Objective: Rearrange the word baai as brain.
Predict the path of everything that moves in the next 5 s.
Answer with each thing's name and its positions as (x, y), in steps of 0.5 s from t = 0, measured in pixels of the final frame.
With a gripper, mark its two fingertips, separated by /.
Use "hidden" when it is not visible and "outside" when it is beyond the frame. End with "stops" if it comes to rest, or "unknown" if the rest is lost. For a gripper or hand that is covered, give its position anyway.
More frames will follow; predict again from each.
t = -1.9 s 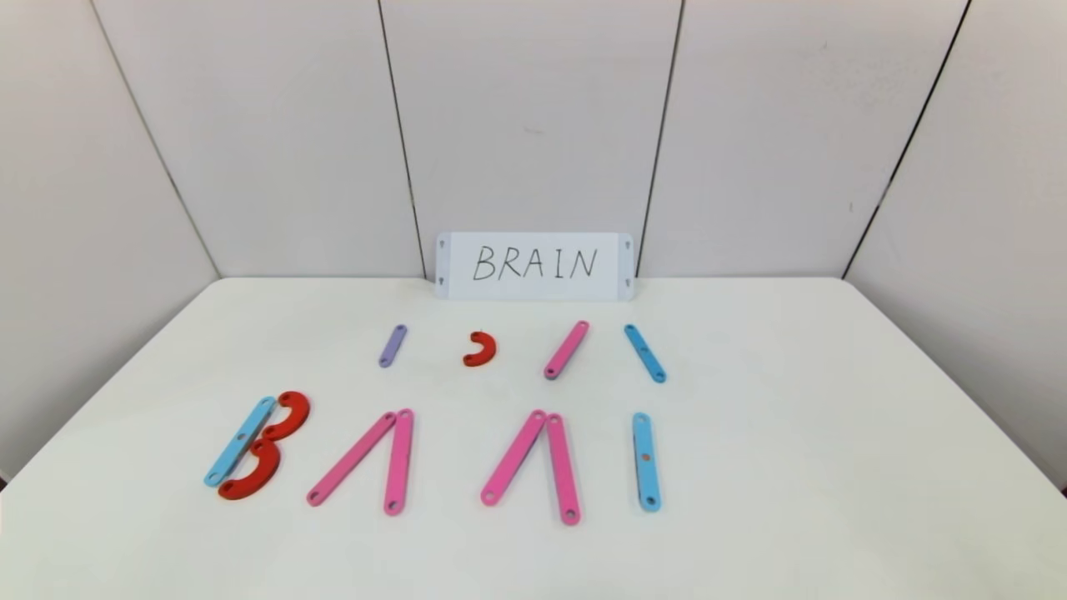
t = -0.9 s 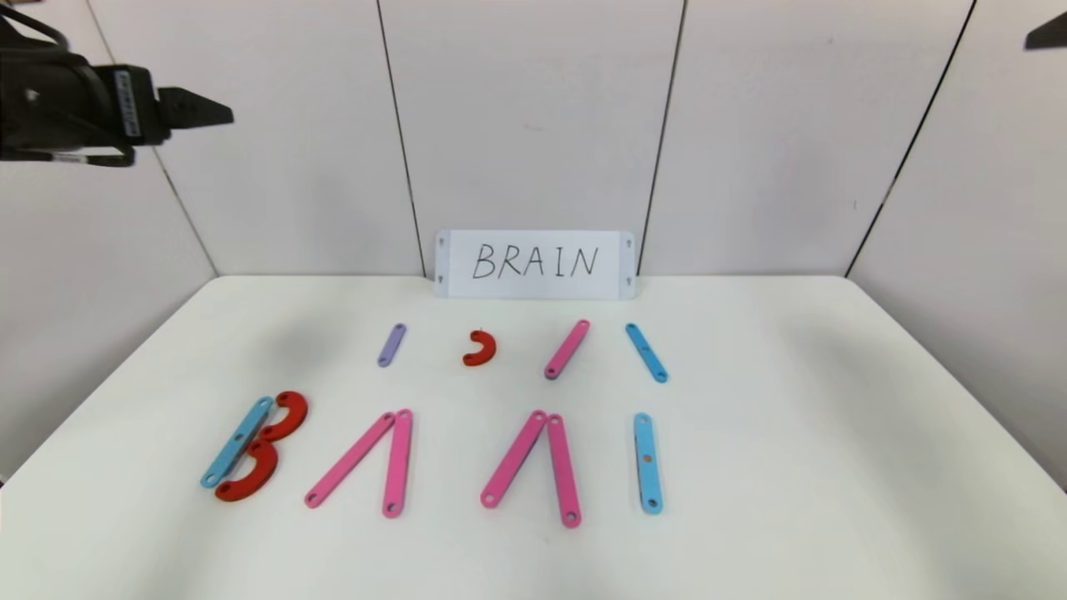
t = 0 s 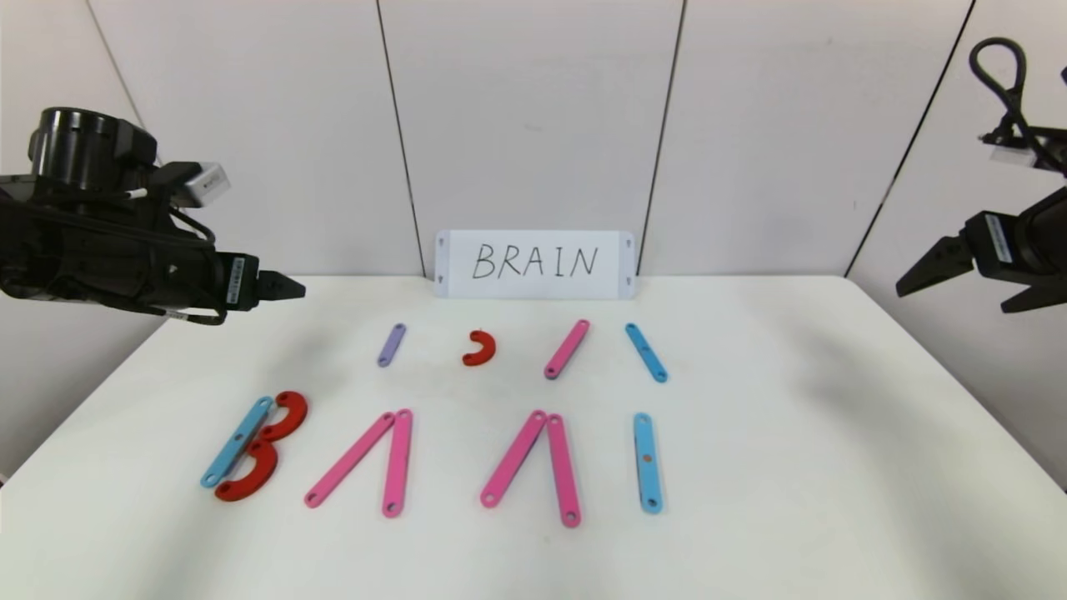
robot's left gripper: (222, 290)/(298, 294) (258, 334)/(329, 350) (278, 378)/(346, 399) (276, 406)/(341, 436) (286, 417)/(349, 449) (300, 428)/(361, 463) (307, 434)/(367, 469) (313, 436)/(372, 470) (315, 436)/(374, 470) (315, 438)/(373, 473) (330, 451)/(359, 468)
robot's right gripper: (907, 290)/(1006, 306) (876, 330)/(966, 349) (858, 337)/(942, 357) stops

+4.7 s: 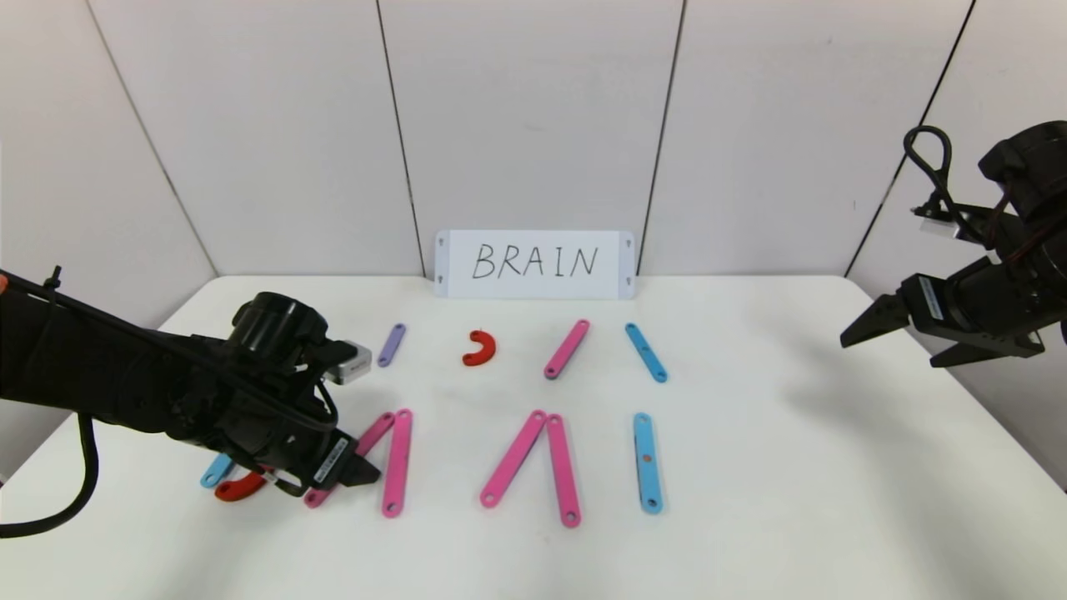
long pink strip: (350, 458) (354, 445) (357, 432) (350, 391) (338, 338) (336, 327) (335, 336) stops
robot's left gripper: (318, 441)/(371, 474) (337, 455)/(351, 464) (346, 442)/(354, 447) (351, 381)/(359, 384) (332, 337)/(340, 339) (332, 331)/(340, 332) (329, 336)/(340, 337) (311, 328)/(357, 332) (307, 321)/(370, 320) (294, 355)/(368, 347) (309, 417)/(388, 418)

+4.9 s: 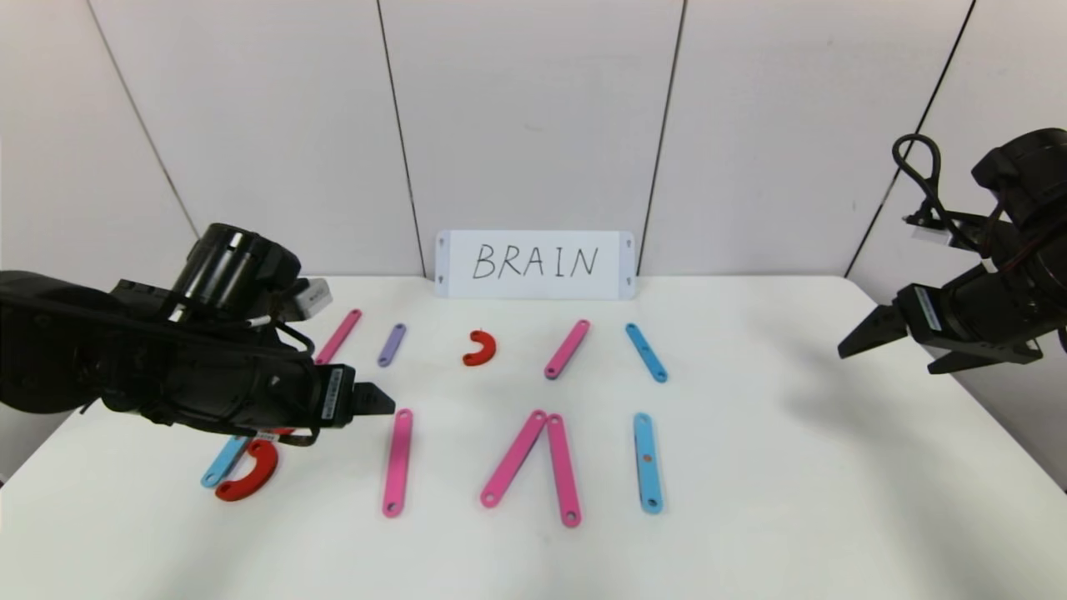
long pink strip: (398, 462) (398, 462) (398, 462) (398, 462) (398, 462) (398, 462) (398, 462) (398, 462) (394, 461) (388, 453) (406, 387)
robot's left gripper: (306, 408)/(385, 408) (327, 438)/(405, 445) (353, 443)/(428, 452) (352, 443)/(426, 453) (352, 442)/(427, 451) (349, 445)/(424, 454) (350, 446)/(424, 456) (351, 446)/(423, 455) (374, 449)/(399, 452) (381, 448)/(392, 449) (401, 376)/(412, 377)

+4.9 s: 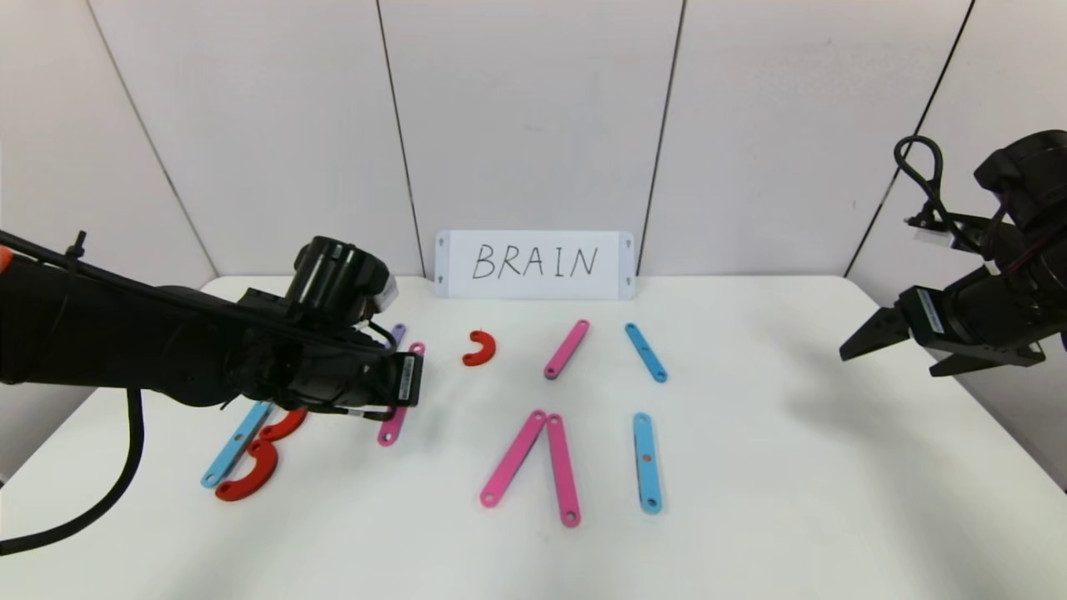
long pink strip: (402, 393) (434, 350) (472, 352) (494, 356) (505, 364) (510, 368) stops
robot's left gripper: (398, 385)/(409, 386) (429, 340)/(440, 341) (468, 344)/(478, 344) (493, 348)/(503, 349) (501, 354)/(510, 356) (507, 361)/(516, 363) (493, 359)/(532, 367) (461, 323)/(525, 331) (318, 297)/(384, 301) (270, 306)/(339, 308) (281, 320)/(345, 321)
robot's right gripper: (852, 352)/(936, 368) (849, 357)/(931, 372) (846, 361)/(928, 375) (847, 363)/(929, 377) (847, 364)/(929, 378) (849, 368)/(930, 380) (849, 370)/(930, 381) (847, 372)/(928, 382) (836, 368)/(914, 377) stops

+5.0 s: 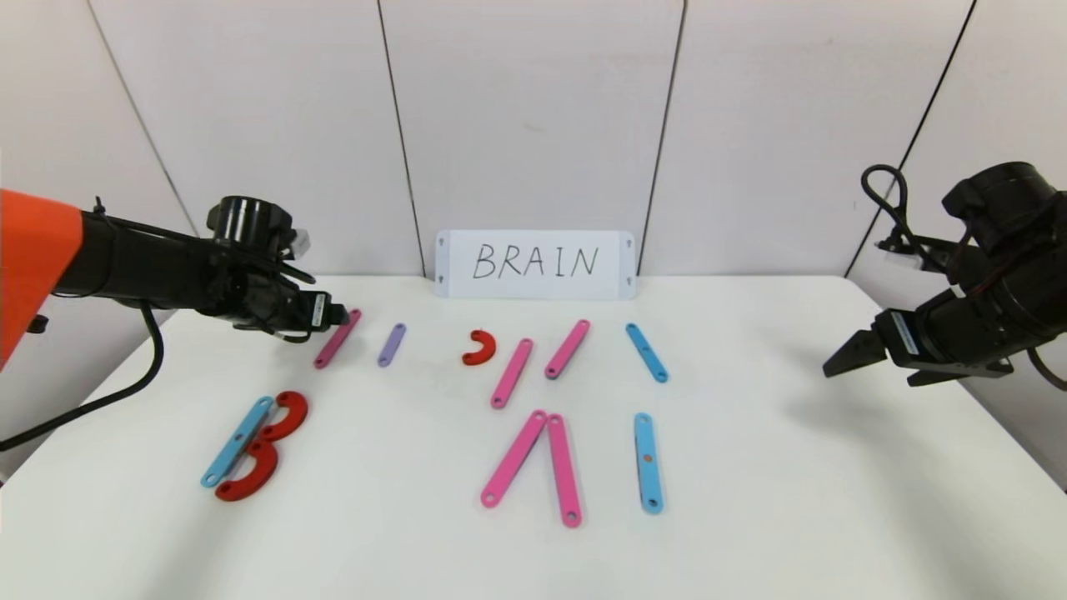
robot's left gripper: (281, 320)/(345, 321) (291, 330)/(353, 331) (296, 332)/(357, 334) (299, 335)/(359, 336) (300, 338)/(360, 339) (300, 338)/(361, 336) (304, 340)/(363, 337) (303, 341)/(363, 339) (303, 341)/(362, 338) stops

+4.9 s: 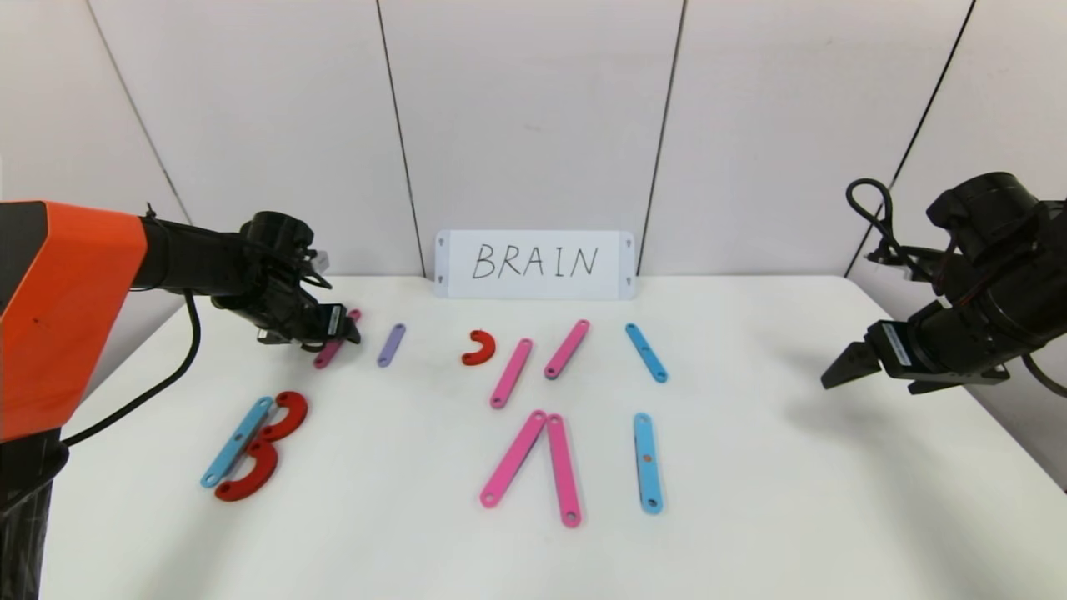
long pink strip: (337, 338) (336, 338) (336, 338) (329, 338) (317, 367) (307, 402) (300, 435) (306, 450) (320, 448) (328, 449) (337, 450)
robot's left gripper: (307, 342)/(356, 340) (328, 342)/(336, 342) (331, 343)/(339, 343) (320, 337)/(329, 337) (291, 362)/(300, 361) (268, 409)/(279, 409) (287, 438)/(299, 437) (294, 456)/(305, 456) (310, 454)/(321, 454) (320, 462)/(330, 462) (326, 456)/(336, 456)

